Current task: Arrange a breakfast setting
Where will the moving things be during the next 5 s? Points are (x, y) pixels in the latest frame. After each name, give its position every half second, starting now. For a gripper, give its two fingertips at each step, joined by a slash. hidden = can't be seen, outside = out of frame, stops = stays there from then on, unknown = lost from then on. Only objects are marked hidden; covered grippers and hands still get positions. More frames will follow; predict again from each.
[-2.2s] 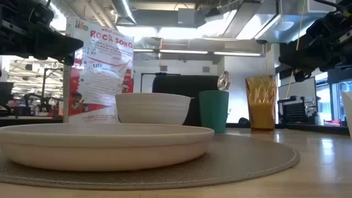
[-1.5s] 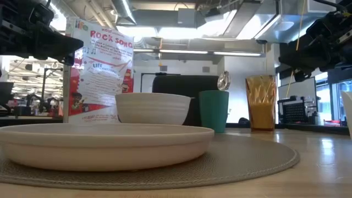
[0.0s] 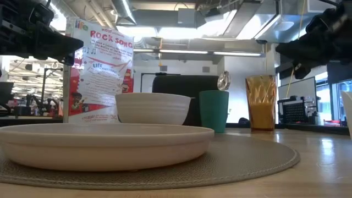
Life cereal box: (100, 76) (100, 76) (100, 76) (100, 76) (100, 76) (100, 76) (100, 76) (97, 70) (92, 59) (105, 48) (127, 38)
robot's left gripper: (82, 44)/(82, 44) (88, 23)/(88, 22) (85, 2)/(85, 2) outside outside (66, 26)/(77, 19) (67, 53)/(79, 52) (80, 56)/(90, 54) (91, 45)/(92, 45) outside (134, 2)/(134, 2)
robot's right gripper: (275, 48)/(275, 48) (276, 13)/(276, 13) (249, 2)/(249, 3) outside/(241, 3) outside/(241, 8) outside/(242, 11) outside/(241, 10) outside/(241, 9) outside/(224, 2) outside outside

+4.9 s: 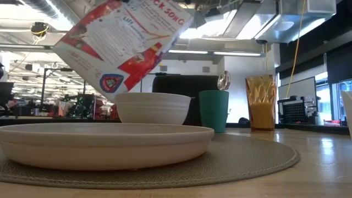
Life cereal box: (124, 38) (140, 37) (163, 34) (162, 21) (161, 8) (149, 9) (134, 14) (123, 21) (123, 30) (128, 34) (132, 34)
white ribbed bowl: (153, 111) (153, 111) (161, 111) stops
robot's left gripper: (130, 2)/(130, 2) (143, 1)/(143, 0) (122, 9)/(124, 3) (113, 30)/(114, 23) (132, 24)/(129, 10) (120, 25)/(117, 18) (86, 8)/(77, 3) (100, 22)/(89, 24) (104, 28)/(92, 30) (115, 28)/(103, 31) (118, 23)/(105, 26)

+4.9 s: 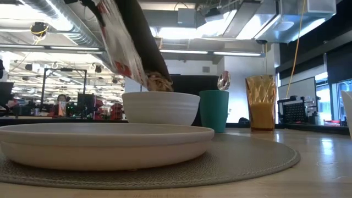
Life cereal box: (132, 34) (132, 34) (132, 34) (132, 34) (128, 37) (125, 29) (139, 15) (158, 0) (166, 0) (172, 1) (167, 2)
robot's left gripper: (118, 23)/(105, 26) (118, 22)/(106, 26) (117, 23)/(105, 26) (115, 25)/(103, 28) (108, 32)/(95, 34) (101, 34)/(89, 32) (118, 3)/outside outside outside outside outside

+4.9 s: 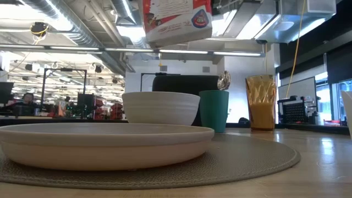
Life cereal box: (175, 1) (138, 16) (118, 61) (113, 76) (111, 81) stops
robot's left gripper: outside outside (114, 47)/(114, 47) (110, 60)/(110, 60) (92, 65)/(96, 65) (93, 41)/(97, 40) outside (160, 25)/(162, 22) (183, 59)/(185, 59) (182, 76)/(183, 76) (180, 79)/(180, 79)
robot's right gripper: outside outside outside outside/(199, 0) outside outside outside/(199, 0) outside/(212, 0) outside/(221, 9) outside/(225, 9) outside/(225, 9)

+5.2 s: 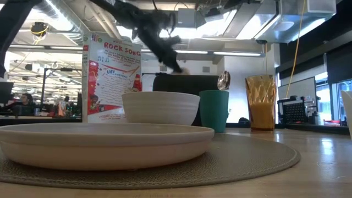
bagel half: (180, 79) (170, 37) (124, 28) (81, 82) (80, 108) (90, 123) (96, 131) stops
robot's left gripper: (181, 72)/(181, 72) (168, 29)/(168, 29) (136, 19)/(136, 18) (103, 76)/(104, 76) (100, 91)/(101, 90) (98, 96)/(102, 87) (99, 58)/(104, 43) (151, 0)/outside (159, 7)/outside (160, 10)/(160, 3) (157, 5)/outside
robot's right gripper: outside/(225, 9) outside/(225, 10) outside/(223, 9) outside/(222, 7) outside/(225, 10) (224, 1)/(226, 11) (224, 2)/(228, 13) (251, 3)/(257, 17) outside outside outside

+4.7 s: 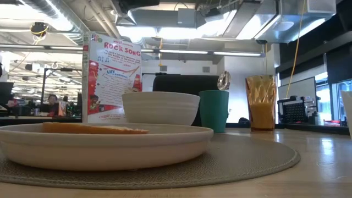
robot's left gripper: (160, 3)/outside (156, 6)/outside (156, 4)/outside (156, 4)/outside (156, 1)/outside outside outside outside outside outside outside
robot's right gripper: outside outside outside outside outside outside/(328, 50) outside outside outside outside outside

